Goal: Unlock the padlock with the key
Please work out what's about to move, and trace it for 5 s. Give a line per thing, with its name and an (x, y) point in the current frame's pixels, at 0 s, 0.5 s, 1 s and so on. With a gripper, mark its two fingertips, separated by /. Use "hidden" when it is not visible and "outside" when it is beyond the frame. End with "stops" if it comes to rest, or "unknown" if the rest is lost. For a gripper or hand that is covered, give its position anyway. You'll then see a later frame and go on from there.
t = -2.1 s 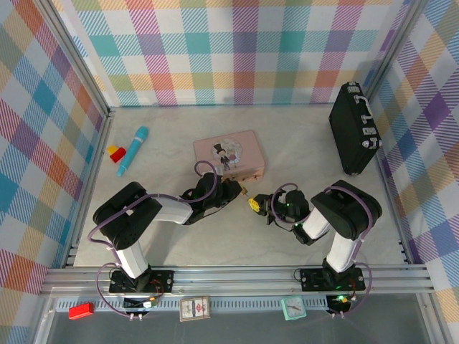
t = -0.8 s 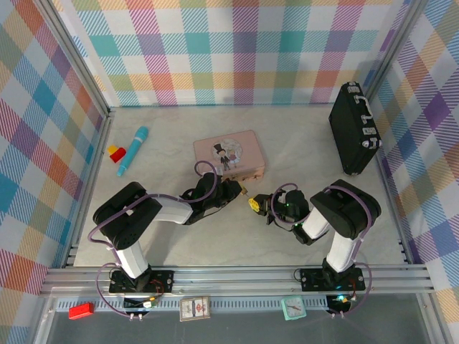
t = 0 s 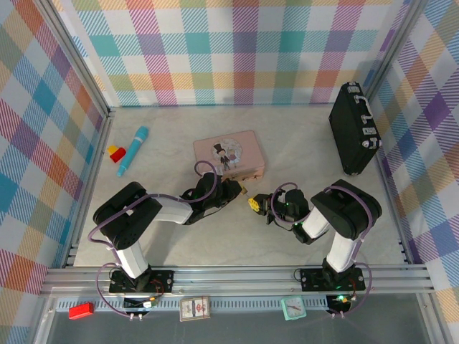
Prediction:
small metal key: (249, 198) (249, 197) (248, 196) (247, 195) (247, 195) (248, 193) (250, 189) (250, 188) (255, 191) (264, 189) (267, 187)
robot's left gripper: (241, 187)/(242, 187) (241, 187)/(241, 186) (240, 187)/(241, 186) (239, 185)/(240, 184) (239, 185)/(239, 184) (240, 184)/(240, 183) (241, 184)/(242, 183) (243, 185)/(244, 184) (241, 191)/(242, 191) (241, 194)/(244, 192) (232, 197)/(242, 194)
robot's right gripper: (250, 199)/(250, 199) (250, 197)/(250, 198) (249, 197)/(249, 197) (247, 195)/(247, 196) (248, 195)/(248, 195) (249, 193)/(249, 193) (251, 189)/(251, 189) (252, 187)/(252, 188) (257, 186)/(257, 186) (268, 186)/(268, 186) (271, 186)/(271, 186)

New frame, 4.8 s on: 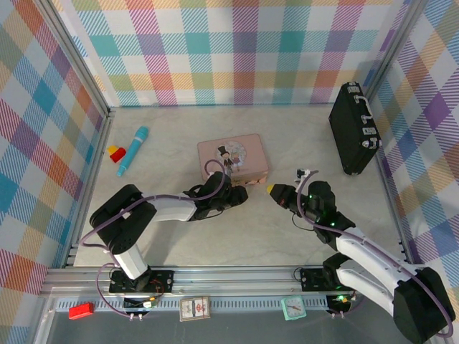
small metal key: (267, 189) (266, 184) (266, 179) (267, 175) (267, 174) (267, 174) (270, 178) (266, 185) (255, 195) (250, 199) (250, 200)
robot's left gripper: (237, 197)/(245, 194) (244, 186)/(252, 185) (257, 179)/(261, 179) (259, 176)/(262, 176) (263, 180)/(264, 180) (265, 178)/(266, 178) (264, 179)/(264, 179) (247, 178)/(247, 178) (244, 198)/(244, 198) (246, 202)/(246, 202) (246, 201)/(246, 201)
robot's right gripper: (268, 188)/(269, 188) (270, 183)/(270, 183) (268, 178)/(268, 178) (271, 176)/(271, 176) (270, 175)/(270, 175) (270, 175)/(270, 175) (271, 177)/(273, 178) (271, 183)/(277, 179) (258, 196)/(259, 190) (253, 200)/(253, 195) (251, 202)/(252, 198)

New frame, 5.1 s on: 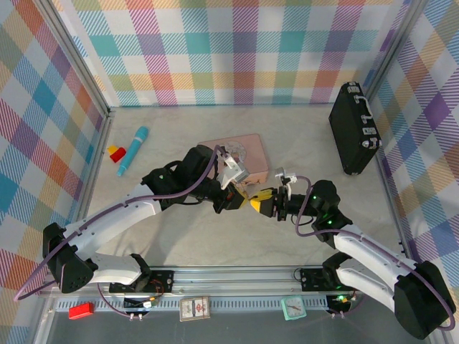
small metal key: (250, 200) (249, 199) (264, 196) (278, 193) (280, 198) (280, 202) (279, 204) (275, 208) (272, 210) (269, 207) (266, 204)
robot's left gripper: (246, 201)/(246, 201) (246, 201)/(246, 201) (229, 182)/(238, 190) (228, 194)/(241, 194) (230, 198)/(243, 197) (240, 191)/(249, 190) (244, 191)/(246, 191) (245, 196)/(247, 196) (248, 197)/(250, 196) (250, 195)/(252, 194) (252, 191)/(254, 190)
robot's right gripper: (251, 202)/(251, 199) (252, 200)/(252, 200) (260, 193)/(260, 193) (282, 196)/(282, 196) (284, 204)/(284, 204) (282, 205)/(282, 205) (281, 207)/(281, 207) (275, 212)/(276, 212) (272, 213)/(273, 213) (270, 209)/(270, 209) (267, 205)/(267, 206)

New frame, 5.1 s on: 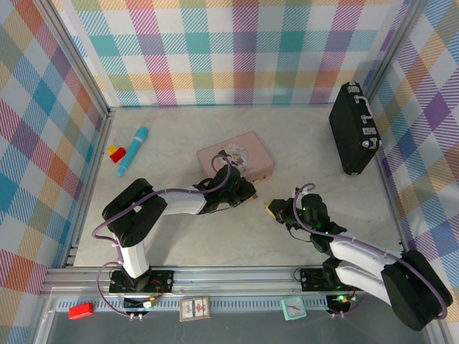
small metal key: (265, 204) (262, 203) (262, 200) (260, 198) (260, 198) (261, 198) (261, 198) (262, 197) (262, 196) (261, 196) (256, 203)
robot's right gripper: (266, 205)/(266, 205) (263, 204)/(263, 204) (264, 202)/(264, 202) (262, 199)/(262, 199) (262, 198)/(262, 198) (262, 198)/(262, 198) (263, 198)/(263, 198) (262, 197)/(262, 198) (261, 197)/(261, 197) (261, 194)/(261, 195) (264, 192)/(269, 201)

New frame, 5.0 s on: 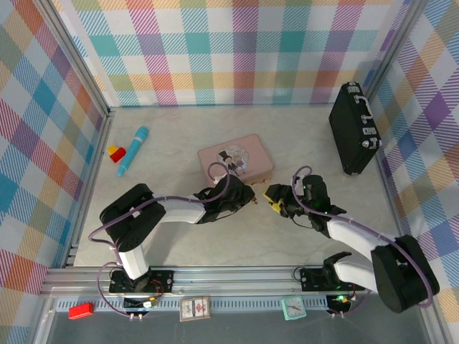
brass padlock: (252, 197) (240, 194) (236, 196) (237, 196) (239, 196) (240, 196) (240, 197) stops
small metal key: (256, 203) (243, 200) (237, 204) (239, 204) (241, 204) (243, 204) stops
robot's left gripper: (250, 193)/(251, 192) (238, 190)/(239, 189) (235, 193)/(236, 192) (236, 194)/(237, 193) (235, 194)/(236, 193) (238, 193)/(239, 192) (236, 195)/(243, 189) (216, 188)/(227, 182) (187, 177)/(201, 171) (197, 178)/(209, 173) (202, 178)/(214, 173)
robot's right gripper: (264, 193)/(269, 201) (249, 212)/(256, 207) (239, 210)/(244, 203) (238, 204)/(241, 200) (238, 202)/(239, 201) (241, 202)/(241, 202) (242, 204)/(242, 204) (244, 206)/(250, 205) (238, 188)/(245, 186) (235, 192)/(241, 190) (237, 188)/(241, 187)

